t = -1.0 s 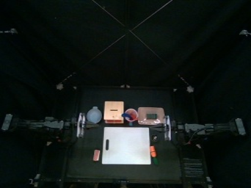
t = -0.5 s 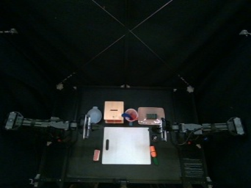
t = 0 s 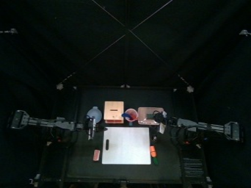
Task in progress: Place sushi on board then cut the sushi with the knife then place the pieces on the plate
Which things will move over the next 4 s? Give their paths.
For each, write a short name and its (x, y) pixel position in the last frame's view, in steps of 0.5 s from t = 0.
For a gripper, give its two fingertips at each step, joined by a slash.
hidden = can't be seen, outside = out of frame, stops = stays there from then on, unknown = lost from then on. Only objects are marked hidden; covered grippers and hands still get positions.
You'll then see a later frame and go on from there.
dark green sushi roll: (152, 116) (152, 116) (152, 116) (151, 116) (150, 117) (150, 117) (147, 125) (142, 131) (137, 133)
right gripper: (149, 130)/(149, 123) (149, 126)/(149, 118) (148, 121)/(149, 114) (148, 119)/(149, 112) (147, 119)/(149, 113) (146, 119)/(149, 114) (143, 126)/(146, 121) (139, 132)/(142, 128) (135, 135)/(136, 130)

